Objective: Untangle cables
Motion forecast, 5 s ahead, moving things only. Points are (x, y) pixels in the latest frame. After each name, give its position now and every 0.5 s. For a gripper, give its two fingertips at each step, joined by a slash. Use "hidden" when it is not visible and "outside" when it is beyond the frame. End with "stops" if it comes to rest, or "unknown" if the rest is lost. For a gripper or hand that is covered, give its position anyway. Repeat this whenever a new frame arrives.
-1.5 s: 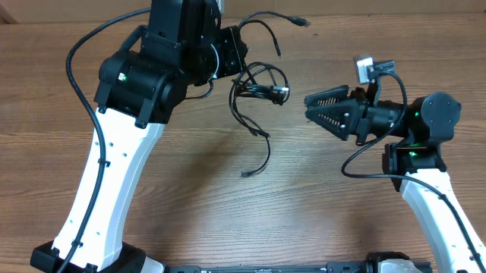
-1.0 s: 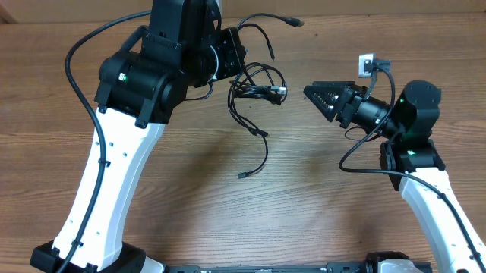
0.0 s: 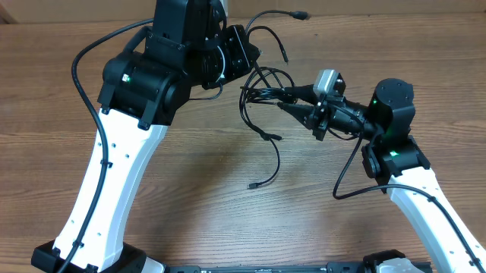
black cable with silver plugs: (264, 89) (268, 93) (273, 96) (272, 99) (272, 101) (274, 100) (276, 98) (276, 97) (270, 97) (268, 99) (279, 108)
thick black USB cable: (264, 67) (269, 77) (274, 87) (274, 92) (273, 93) (275, 92) (278, 90) (278, 90) (273, 90) (272, 93) (283, 102)
thin black cable: (263, 125) (261, 129) (260, 132) (259, 136) (258, 139) (260, 140) (263, 140) (260, 139) (251, 135) (246, 132) (258, 130)
robot's left gripper: (255, 52)/(255, 52) (235, 55)/(263, 40) (233, 64)/(266, 74) (240, 71)/(260, 85) (250, 76)/(264, 86) (261, 80)/(261, 81) (253, 76)/(253, 76) (227, 69)/(227, 69) (228, 69)/(229, 69) (268, 89)/(268, 90) (278, 95)/(278, 96)
robot's right gripper: (279, 102)/(283, 92) (279, 100)/(279, 99) (292, 92)/(292, 92) (287, 96)/(287, 95) (286, 98)/(286, 97) (287, 97)/(287, 96) (302, 88)/(302, 87) (323, 76)/(323, 76) (320, 85)/(327, 79) (306, 111)/(311, 91) (302, 109)/(304, 98)

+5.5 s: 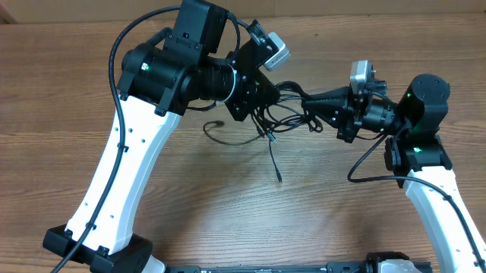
black cable with silver plugs: (284, 109) (290, 97) (275, 94) (275, 105) (285, 116) (288, 115) (288, 111) (284, 111) (278, 112) (255, 109) (263, 112)
thick black USB cable: (287, 103) (293, 89) (278, 85) (277, 98) (286, 109) (288, 106) (287, 101) (286, 100) (291, 92) (252, 106) (267, 100)
thin black cable: (266, 127) (279, 120) (272, 110) (268, 116) (277, 124) (284, 129) (290, 134) (286, 135) (284, 130) (257, 123) (265, 120)
robot's left gripper: (276, 95)/(276, 95) (257, 82)/(257, 82) (246, 76)/(246, 76) (262, 84)/(262, 84) (276, 99)/(276, 99) (284, 91)/(284, 91) (267, 82)/(267, 82) (243, 86)/(243, 86) (231, 92)/(232, 92) (239, 87)/(239, 87) (261, 89)/(261, 89)
robot's right gripper: (304, 100)/(304, 100) (330, 84)/(330, 84) (355, 85)/(361, 84) (334, 103)/(343, 87) (315, 120)/(325, 89) (316, 120)/(320, 109) (320, 106)/(320, 106) (326, 86)/(326, 86) (347, 63)/(347, 63) (358, 75)/(361, 69) (328, 103)/(331, 94)

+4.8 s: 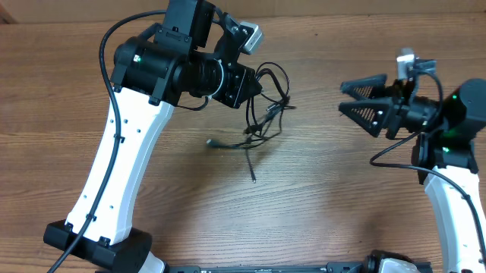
black cable with silver plugs: (260, 114) (269, 110) (275, 108) (277, 110) (281, 112) (286, 112) (288, 108) (280, 109) (270, 112) (258, 118) (224, 144)
thick black USB cable: (263, 102) (275, 97) (283, 96) (287, 98) (292, 99) (298, 92) (302, 84) (290, 95) (274, 106) (261, 98) (227, 108)
thin black cable: (263, 121) (271, 116) (276, 115) (278, 118) (282, 120) (289, 119) (293, 115) (288, 110) (281, 108) (272, 115) (247, 125)
robot's left gripper: (259, 88)/(259, 89) (264, 82)/(264, 82) (277, 80)/(277, 80) (286, 83)/(286, 83) (300, 86)/(300, 86) (288, 83)/(288, 83) (256, 90)/(257, 90) (246, 93)/(246, 93) (253, 91)/(253, 91) (238, 43)/(238, 43) (193, 40)/(228, 49)
robot's right gripper: (337, 106)/(338, 87) (306, 112)/(311, 109) (296, 101)/(304, 105) (297, 97)/(303, 102) (299, 98)/(302, 102) (299, 98)/(299, 98) (326, 73)/(326, 73) (369, 63)/(369, 63) (380, 62)/(371, 70) (364, 82)/(359, 96) (358, 90)/(362, 104)

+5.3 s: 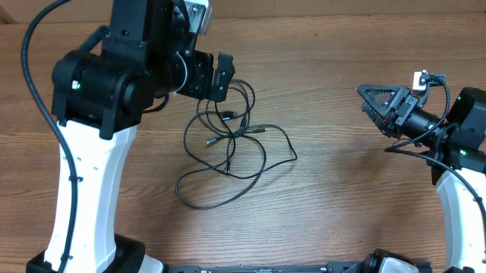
black cable with silver plugs: (222, 161) (222, 161) (222, 162) (220, 162) (224, 149) (235, 110) (215, 83) (201, 80) (199, 95) (198, 110) (130, 95)
thin black cable: (252, 144) (252, 144) (252, 144) (252, 144) (253, 141) (253, 131) stops
robot's left gripper: (183, 62)/(232, 72) (197, 112)/(237, 119) (204, 136)/(239, 146) (212, 150)/(226, 154) (227, 146)/(228, 146) (278, 19)/(278, 20) outside outside outside outside outside

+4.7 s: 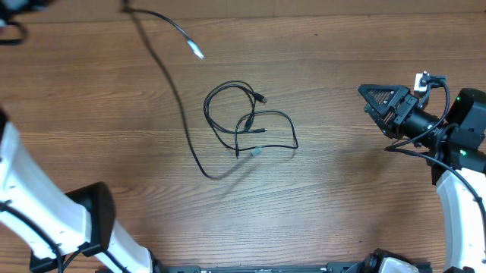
black cable with silver plugs: (181, 102) (86, 88) (56, 129) (61, 161) (65, 172) (65, 175) (61, 182) (57, 189) stops
robot's left gripper: outside outside outside outside outside outside (56, 68)/(79, 39) (126, 57)/(161, 47) (202, 75)/(235, 91) (234, 118)/(252, 144) (248, 130)/(261, 157)

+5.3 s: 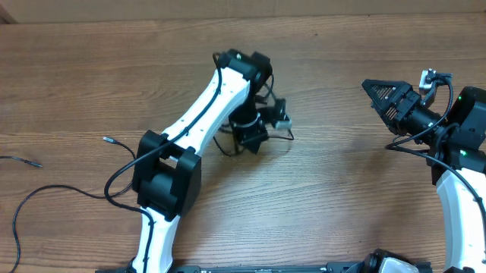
thick black USB cable: (237, 112) (267, 66) (278, 40) (283, 33) (287, 37) (238, 34) (188, 43) (183, 54) (121, 71) (102, 64) (102, 64)
thin black cable: (249, 125) (239, 111) (237, 107) (241, 105) (241, 111) stops
robot's left gripper: (253, 147)/(253, 147) (282, 8)/(283, 8) outside outside outside outside outside outside (73, 19)/(72, 18) (27, 47)/(26, 44) (53, 53)/(57, 14)

